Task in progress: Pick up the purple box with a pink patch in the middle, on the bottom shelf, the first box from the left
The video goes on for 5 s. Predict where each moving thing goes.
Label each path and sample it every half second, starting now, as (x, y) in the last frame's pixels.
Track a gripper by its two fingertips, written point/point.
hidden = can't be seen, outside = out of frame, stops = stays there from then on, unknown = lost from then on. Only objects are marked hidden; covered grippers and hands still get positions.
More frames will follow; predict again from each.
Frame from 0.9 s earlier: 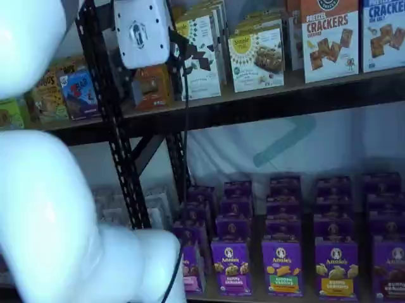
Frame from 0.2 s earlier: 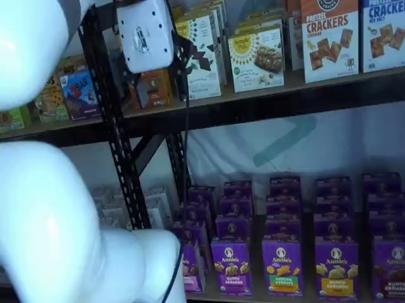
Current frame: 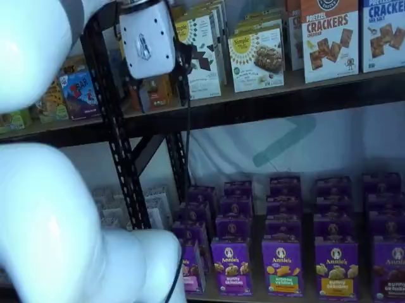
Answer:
gripper: (147, 106)/(182, 100) (150, 130)/(184, 128) (153, 159)/(185, 159) (155, 184)/(186, 187) (160, 212)/(188, 216) (173, 233)/(201, 235) (182, 250)/(209, 252) (186, 259)/(211, 261) (189, 259)/(214, 261) (193, 254)/(216, 255) (190, 244)/(212, 245)

